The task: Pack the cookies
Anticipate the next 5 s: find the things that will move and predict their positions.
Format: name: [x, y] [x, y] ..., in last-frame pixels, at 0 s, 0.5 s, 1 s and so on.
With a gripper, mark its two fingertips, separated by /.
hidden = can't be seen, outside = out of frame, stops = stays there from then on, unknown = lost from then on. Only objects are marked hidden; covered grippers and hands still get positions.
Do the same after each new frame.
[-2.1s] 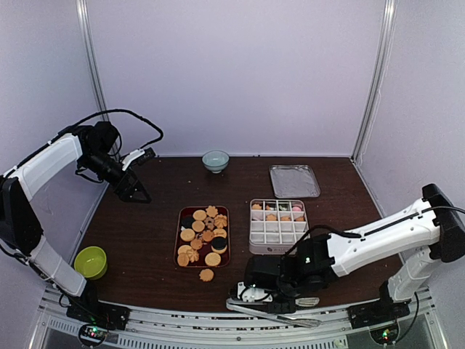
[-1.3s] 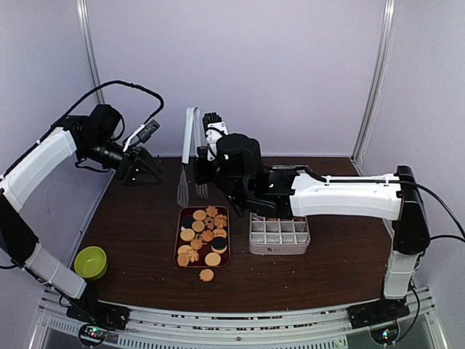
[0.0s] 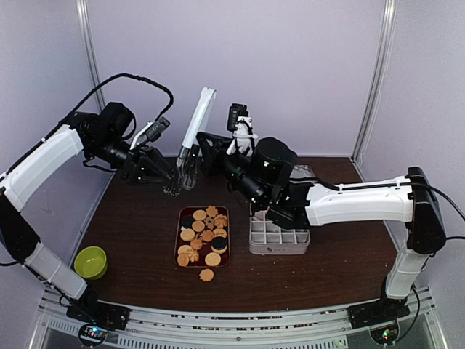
white-handled slotted tongs: [190, 142] [186, 140] [189, 150] [190, 160] [190, 170] [194, 179] [205, 191] [197, 218] [192, 231] stops
robot's left gripper: [175, 175]/[170, 182] [171, 187]/[171, 188] [168, 196]/[168, 196] [166, 206]/[166, 206] [165, 209]/[165, 209] [166, 207]/[164, 212] [153, 181]/[160, 198] [123, 162]/[139, 178] [118, 157]/[136, 171] [121, 160]/[138, 173] [122, 161]/[139, 175]
robot's right gripper: [200, 135]/[200, 135] [185, 134]/[204, 133] [206, 142]/[215, 137] [198, 148]/[203, 144] [196, 152]/[198, 151] [200, 163]/[202, 162] [208, 175]/[212, 172] [192, 212]/[196, 207] [188, 223]/[192, 218] [186, 225]/[191, 218] [183, 223]/[190, 216]

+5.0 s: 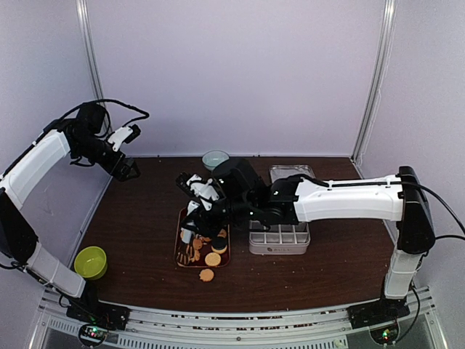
white-handled slotted tongs: [189, 233] [188, 225] [187, 229] [188, 236] [213, 226] [245, 211] [272, 199] [268, 205] [265, 199] [233, 213] [200, 228]
round orange cookie: [183, 260] [183, 260] [183, 260] [182, 259] [206, 246] [237, 230] [264, 216] [260, 222] [257, 228] stops
robot's right gripper: [183, 224]/[190, 216] [181, 217]/[188, 210] [180, 222]/[186, 216] [183, 229]/[188, 224] [187, 220]/[192, 215] [239, 172]/[245, 167] [268, 191]/[274, 187] [263, 196]/[269, 191] [260, 191]/[268, 185] [229, 186]/[236, 180] [190, 220]/[197, 213]

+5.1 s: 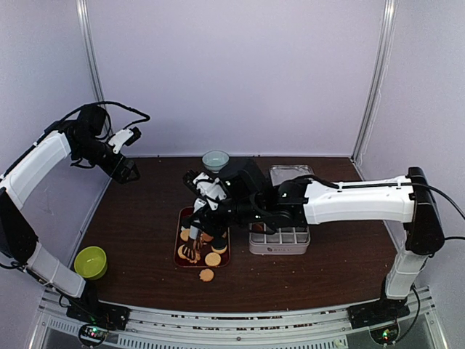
white-handled slotted tongs: [195, 230] [194, 233] [193, 234] [201, 233] [235, 220] [268, 207] [280, 204] [280, 204] [277, 201] [242, 200] [206, 204]
swirled butter cookie: [193, 256] [194, 255] [196, 253] [203, 251] [232, 239] [261, 226] [272, 223] [272, 225] [272, 228] stops
robot's right gripper: [189, 221]/[196, 213] [186, 226]/[194, 217] [187, 229]/[195, 220] [188, 228]/[196, 220] [228, 185]/[236, 179] [276, 193]/[284, 189] [278, 193]/[286, 189] [279, 194]/[288, 189] [278, 194]/[287, 189] [240, 180]/[249, 174] [194, 199]/[202, 192]

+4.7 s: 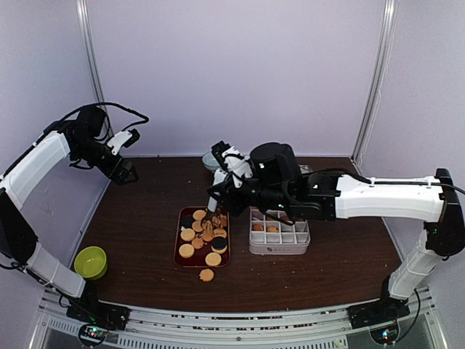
white-handled slotted tongs: [214, 201] [198, 206] [200, 209] [201, 212] [203, 214] [239, 193] [282, 196] [296, 203] stops
scalloped orange cookie: [208, 236] [208, 236] [208, 236] [208, 236] [208, 236] [235, 214] [274, 216] [287, 223] [287, 225] stops
robot's right gripper: [210, 190]/[218, 184] [191, 197]/[200, 190] [194, 201]/[203, 194] [197, 205]/[206, 197] [197, 204]/[205, 198] [217, 171]/[226, 166] [283, 190]/[292, 186] [295, 193]/[304, 189] [291, 191]/[303, 186] [288, 185]/[298, 182] [289, 185]/[297, 182]

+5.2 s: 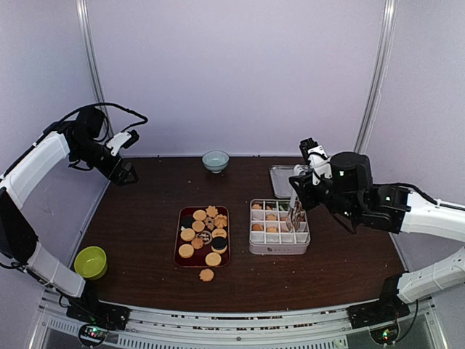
white-handled slotted tongs: [295, 199] [275, 196] [208, 197] [187, 210] [183, 194] [180, 179] [179, 175] [178, 173] [176, 171] stops
robot's left gripper: [121, 167]/[137, 180] [121, 167]/[137, 180] [120, 167]/[137, 181] [123, 171]/[138, 185] [146, 183]/[149, 195] [157, 196]/[153, 204] [159, 200]/[155, 204] [159, 207]/[159, 207] [158, 204]/[158, 204] stops
robot's right gripper: [291, 180]/[298, 177] [277, 170]/[284, 166] [193, 180]/[200, 175] [179, 194]/[185, 190] [192, 149]/[198, 148] [187, 146]/[192, 145] [185, 144]/[189, 143] [182, 142]/[187, 141] [181, 142]/[192, 141] [177, 153]/[187, 153] [172, 157]/[179, 158]

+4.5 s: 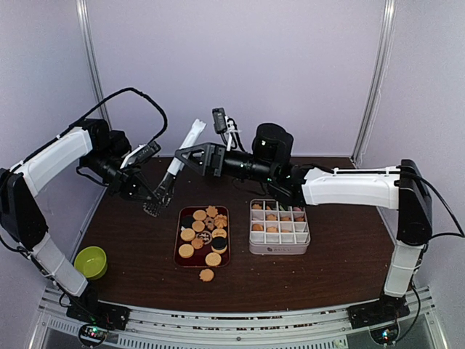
white-handled slotted tongs: [175, 168] [175, 169] [175, 173] [180, 183] [194, 198] [203, 215] [202, 219] stops
robot's left gripper: [158, 201]/[158, 201] [158, 201]/[158, 201] [156, 205]/[156, 205] [156, 209]/[156, 210] [157, 205]/[154, 217] [126, 172]/[138, 186] [120, 163]/[135, 180] [121, 164]/[136, 179] [123, 164]/[137, 179] stops
robot's right gripper: [176, 154]/[186, 154] [173, 156]/[179, 157] [178, 156]/[181, 158] [179, 166]/[182, 166] [189, 188]/[193, 186] [199, 209]/[207, 202] [197, 219]/[205, 211] [192, 219]/[201, 211] [192, 220]/[202, 211] [196, 216]/[207, 207] [197, 211]/[208, 202]

